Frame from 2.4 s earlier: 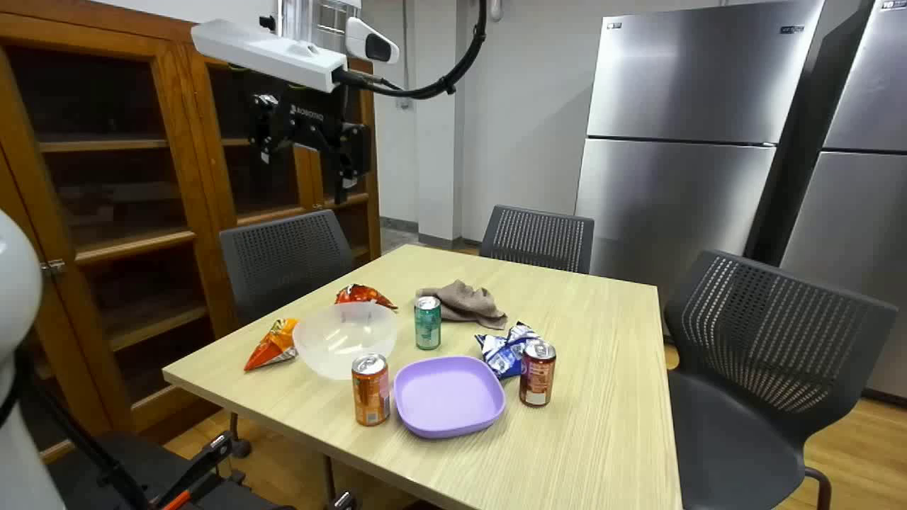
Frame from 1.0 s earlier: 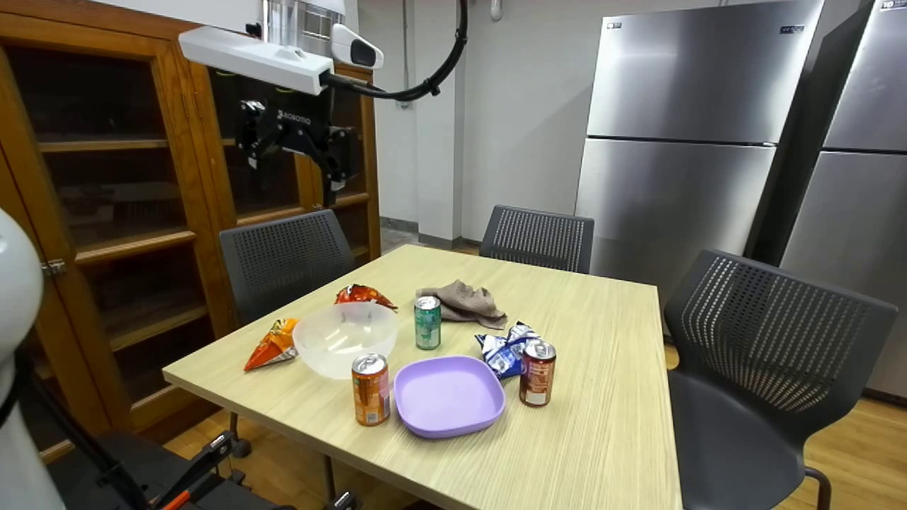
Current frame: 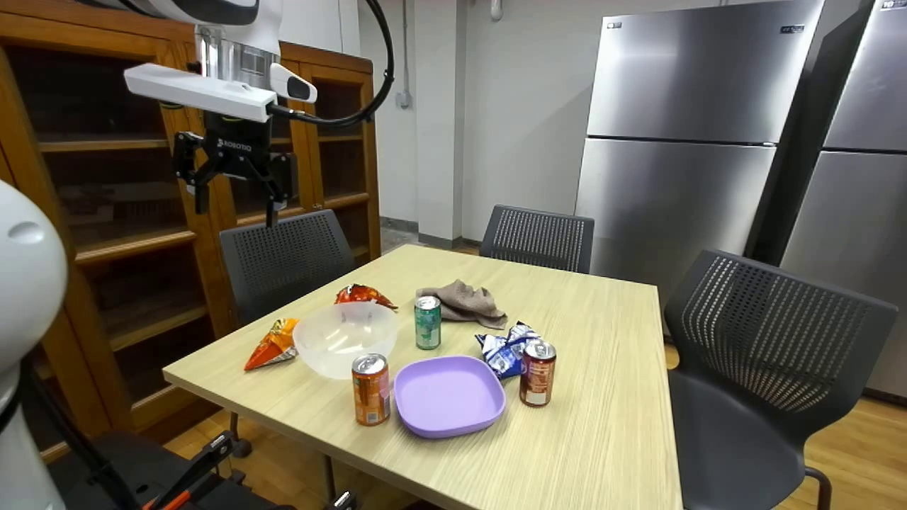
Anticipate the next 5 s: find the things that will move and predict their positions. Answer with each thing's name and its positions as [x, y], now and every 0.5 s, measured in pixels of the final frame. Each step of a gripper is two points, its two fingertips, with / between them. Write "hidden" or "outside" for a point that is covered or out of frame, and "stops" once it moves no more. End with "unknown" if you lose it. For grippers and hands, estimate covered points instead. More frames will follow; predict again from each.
gripper: [273, 224]/[208, 212] [261, 245]/[198, 238] [260, 267]/[201, 262] [261, 268]/[202, 263] [256, 278]/[195, 278] [250, 292]/[191, 294] [260, 297]/[206, 301] [278, 303]/[228, 311] [284, 316]/[237, 323] [288, 323]/[242, 329] [281, 328]/[251, 331]

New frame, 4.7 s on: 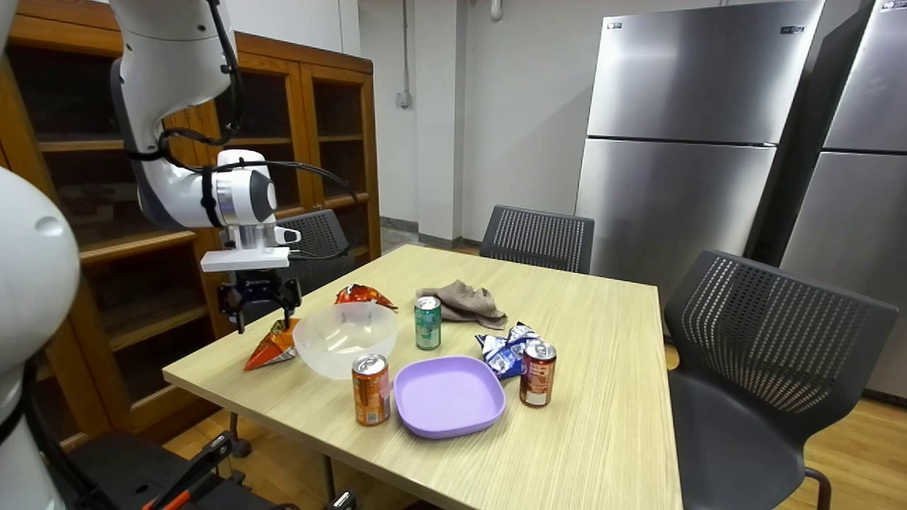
orange snack bag: [275, 344] [272, 342] [273, 329] [277, 310] [280, 292] [303, 293] [322, 305] [328, 321] [332, 327] [336, 332] [340, 334]
gripper: [287, 324]/[243, 329] [276, 328]/[258, 331] [267, 327]/[267, 327] [263, 303]/[262, 303] [276, 276]/[276, 276] [302, 280]/[302, 280] [323, 292]/[322, 292] [330, 307]/[330, 307] [339, 317]/[338, 317] [342, 323]/[341, 323] [347, 322]/[347, 322]

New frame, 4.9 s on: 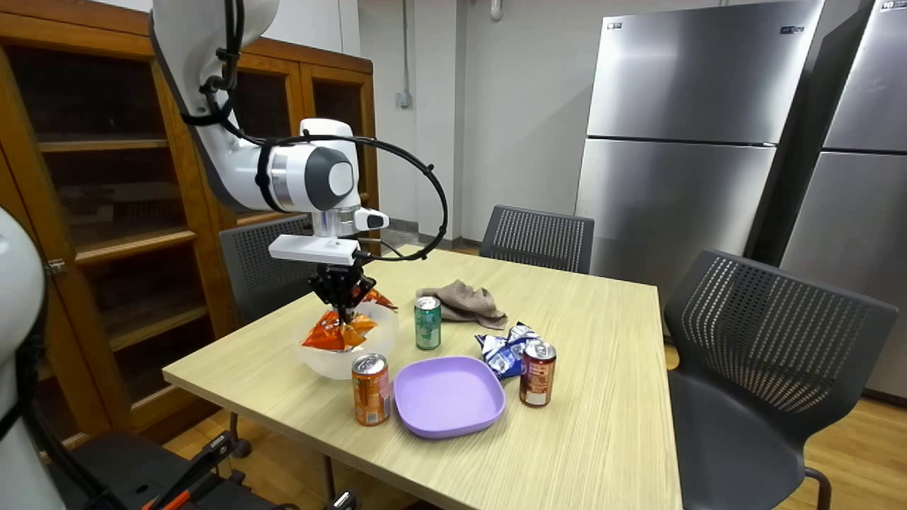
orange snack bag: [339, 333] [343, 336] [347, 339] [351, 343] stops
gripper: [345, 322]/[345, 322] [351, 318]/[351, 318] [350, 327]/[349, 327] [350, 333]/[342, 332] [355, 322]/[323, 318] [344, 288]/[303, 284] [336, 282]/[295, 279] [334, 285]/[296, 280] [333, 286]/[303, 278] [342, 285]/[319, 274] [350, 286]/[331, 274]

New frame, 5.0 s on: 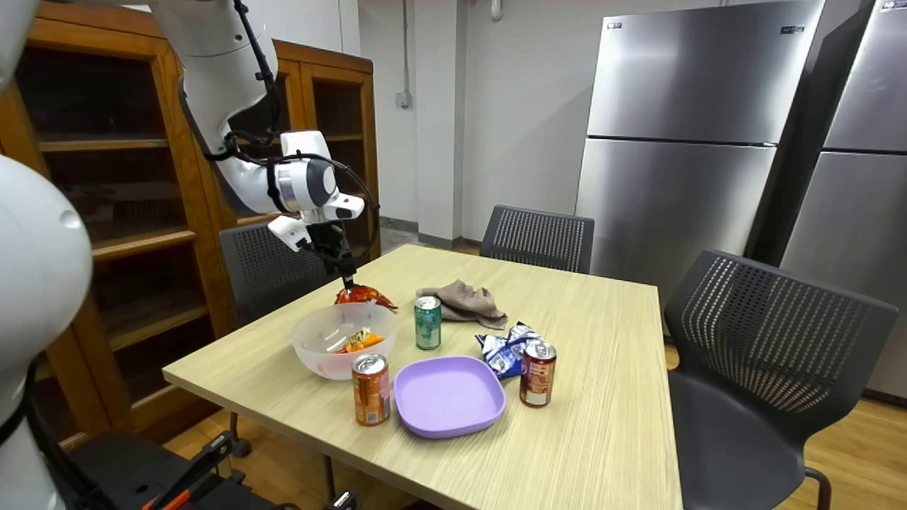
red snack bag: [364, 299] [364, 299] [364, 299] [367, 297] [367, 295] [361, 288] [355, 282] [350, 277] [349, 292] [350, 307] [348, 316]
gripper: [350, 286]/[331, 274] [358, 288]/[341, 275] [361, 289]/[348, 278] [360, 287]/[356, 283] [358, 284]/[358, 284] [355, 269]/[354, 269] [346, 257]/[345, 256] [342, 263]/[342, 262] [342, 277]/[341, 277] [340, 294]/[340, 294] [332, 316]/[332, 316]

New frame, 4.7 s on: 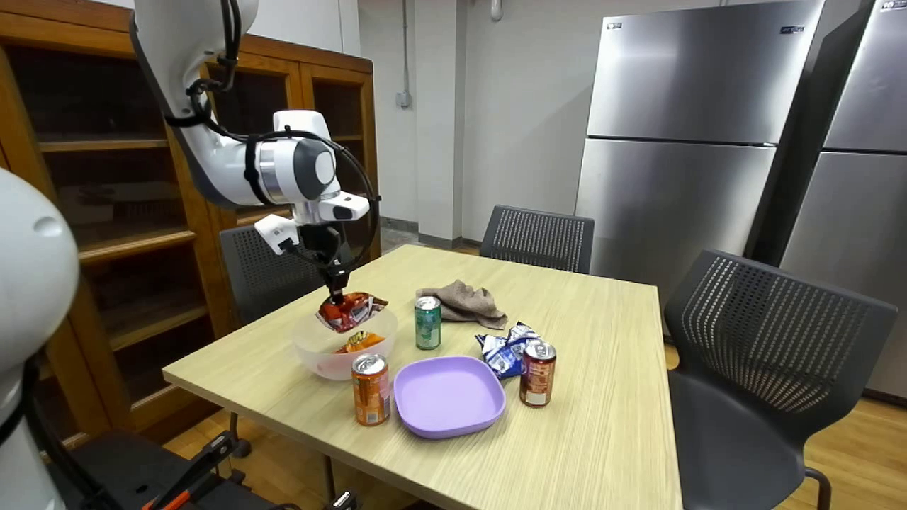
red snack bag: [350, 312] [347, 319] [344, 326] stops
gripper: [338, 302]/[338, 301] [330, 323]/[330, 323] [329, 329]/[329, 329] [335, 321]/[326, 312] [344, 294]/[324, 278] [361, 276]/[339, 260] [388, 270]/[363, 255] [422, 280]/[392, 266] [441, 294]/[409, 279] [440, 305]/[409, 291] [439, 308]/[408, 296]

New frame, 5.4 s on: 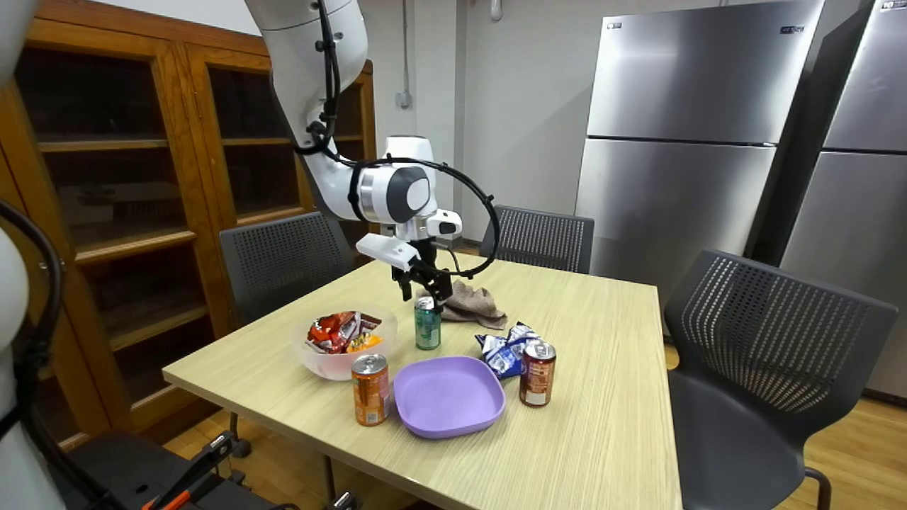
green soda can: [428, 323] [427, 322] [427, 313] [423, 307] [432, 313] [444, 333] [453, 350] [456, 353] [459, 356] stops
gripper: [438, 312]/[408, 300] [434, 317]/[413, 309] [434, 308]/[414, 301] [430, 298]/[409, 290] [439, 308]/[418, 298] [452, 330]/[430, 318] [461, 347]/[439, 333] [462, 352]/[440, 338] [466, 354]/[445, 340] stops

